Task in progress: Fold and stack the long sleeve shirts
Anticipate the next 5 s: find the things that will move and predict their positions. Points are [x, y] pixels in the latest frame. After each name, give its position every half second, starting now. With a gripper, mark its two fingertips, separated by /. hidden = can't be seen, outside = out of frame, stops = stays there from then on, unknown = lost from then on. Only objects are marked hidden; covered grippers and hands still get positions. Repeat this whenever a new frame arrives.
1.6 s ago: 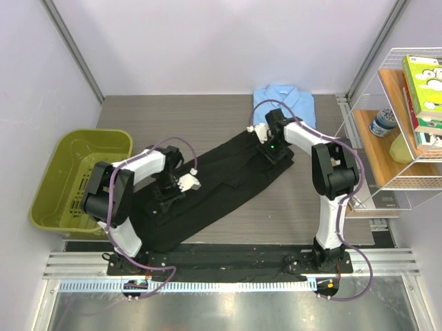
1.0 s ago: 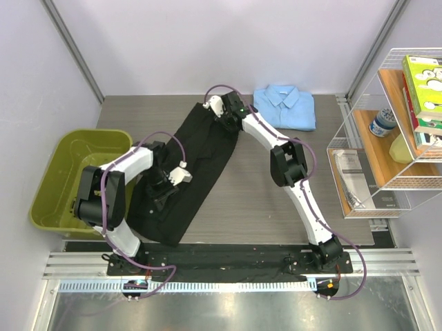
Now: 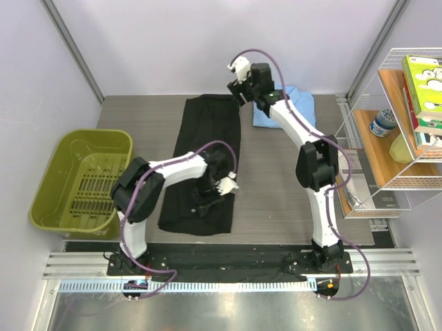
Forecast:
black long sleeve shirt: [205, 168] [212, 165] [218, 163] [217, 163] [217, 162] [216, 162] [216, 164] [216, 161] [217, 154] [216, 150] [216, 150]
robot's left gripper: [200, 212]/[202, 217] [209, 179]/[215, 188] [185, 197]/[191, 218] [191, 214]/[188, 237] [203, 207]/[199, 228] [200, 219]/[200, 219] [204, 228]/[204, 228] [200, 210]/[200, 210] [196, 167]/[196, 167] [196, 164]/[196, 164] [181, 138]/[187, 145]
robot's right gripper: [238, 95]/[253, 83] [249, 137]/[259, 126] [260, 193]/[260, 180] [263, 225]/[256, 209] [252, 219]/[246, 207] [248, 209]/[248, 209] [254, 216]/[254, 216] [249, 194]/[249, 194] [239, 157]/[239, 157] [240, 157]/[240, 156] [246, 134]/[251, 121]

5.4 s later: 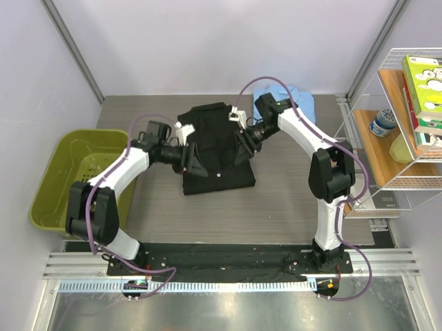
robot's left gripper: [199, 174]/[207, 173] [207, 185]/[216, 180] [202, 187]/[211, 182] [199, 185]/[210, 182] [191, 191]/[204, 188] [208, 174]/[218, 172] [201, 172]/[212, 170] [199, 183]/[209, 185] [191, 180]/[202, 185] [186, 158]/[195, 162] [189, 170]/[199, 178]
robot's right gripper: [236, 163]/[239, 160] [231, 180]/[236, 182] [231, 182]/[237, 187] [224, 175]/[232, 175] [235, 183]/[244, 187] [220, 173]/[229, 175] [235, 173]/[243, 177] [239, 190]/[246, 193] [248, 180]/[254, 182] [244, 144]/[249, 143] [225, 152]/[228, 149]

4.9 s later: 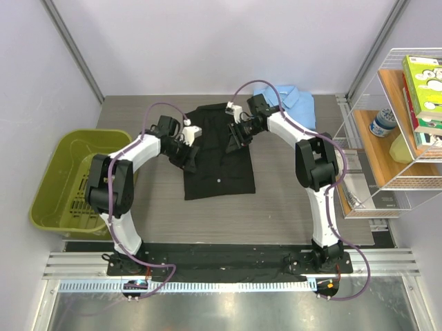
black long sleeve shirt: [218, 152] [218, 152] [218, 152] [224, 168] [230, 188] [233, 193] [234, 190] [234, 190] [234, 190] [234, 192] [232, 207]
robot's left gripper: [188, 166]/[197, 171] [204, 190]/[208, 207] [212, 189]/[212, 192] [216, 208]/[216, 208] [220, 214]/[220, 214] [229, 180]/[229, 181] [224, 173]/[224, 174] [214, 161]/[216, 171] [209, 163]/[215, 171] [226, 164]/[231, 172] [225, 191]/[227, 198]
robot's right gripper: [227, 151]/[231, 149] [220, 152]/[223, 150] [221, 158]/[224, 156] [222, 150]/[229, 146] [227, 144]/[233, 140] [228, 164]/[230, 162] [228, 165]/[230, 163] [229, 160]/[233, 157] [248, 150]/[253, 146] [238, 158]/[240, 157] [235, 176]/[237, 174]

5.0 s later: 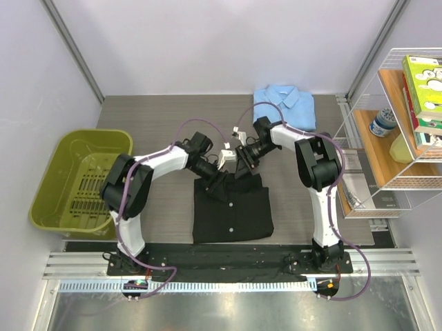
black long sleeve shirt: [232, 209] [232, 209] [232, 209] [232, 206] [231, 204] [231, 205] [231, 205] [231, 205] [231, 205] [230, 202] [230, 196]
robot's left gripper: [225, 192]/[227, 199] [230, 193]/[232, 204] [230, 195]/[231, 200] [230, 187]/[230, 187] [226, 183]/[226, 183] [224, 180]/[225, 183] [238, 163]/[240, 175] [245, 175]/[247, 189] [246, 182]/[247, 190] [246, 188]/[246, 191] [243, 173]/[243, 173]
robot's right gripper: [235, 177]/[237, 176] [236, 164]/[239, 163] [230, 175]/[232, 175] [232, 178]/[233, 178] [231, 177]/[234, 176] [262, 165]/[266, 165] [270, 192]/[274, 194] [264, 197]/[267, 199] [261, 201]/[262, 201] [258, 203]/[258, 203] [258, 205]/[258, 205]

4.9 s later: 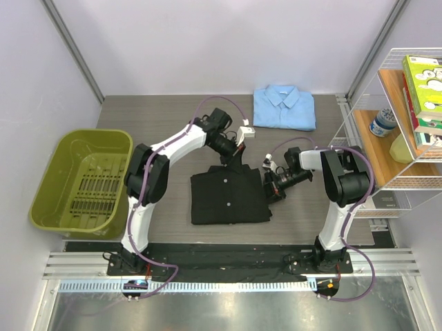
robot's left gripper: [243, 173]/[243, 173] [241, 176]/[241, 177] [225, 171]/[228, 178] [227, 172]/[230, 179] [245, 169]/[248, 177] [248, 174]/[250, 182] [249, 177]/[251, 183] [251, 175]/[253, 182] [252, 176]/[254, 180] [256, 175]/[256, 175] [253, 164]/[253, 164]
robot's right gripper: [258, 205]/[258, 205] [256, 203]/[256, 204] [257, 203]/[258, 205] [265, 200]/[270, 205] [268, 209]/[273, 213] [267, 204]/[273, 209] [268, 203]/[270, 204] [266, 206]/[269, 209] [267, 208]/[267, 208] [264, 208]/[264, 208] [263, 207]/[263, 207]

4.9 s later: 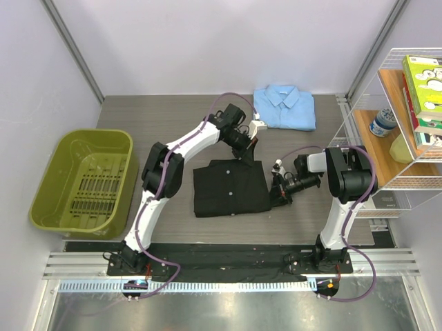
black long sleeve shirt: [231, 188] [230, 189] [230, 189] [226, 196] [225, 197] [225, 199] [227, 193] [229, 189] [229, 189] [229, 189] [230, 180]
robot's left gripper: [254, 165]/[254, 165] [250, 170]/[250, 170] [249, 175]/[249, 176] [248, 169]/[250, 177] [227, 169]/[227, 179] [231, 173]/[230, 183] [232, 177]/[232, 177] [233, 171]/[233, 172] [222, 145]/[231, 158] [211, 171]/[222, 181] [211, 191]/[223, 189]
robot's right gripper: [263, 207]/[263, 207] [262, 204]/[264, 206] [271, 194]/[278, 197] [263, 158]/[268, 159] [230, 163]/[232, 163] [229, 167]/[232, 167] [230, 168]/[232, 168] [231, 168]/[234, 167] [255, 146]/[265, 146] [239, 187]/[245, 181] [239, 182]/[248, 184]

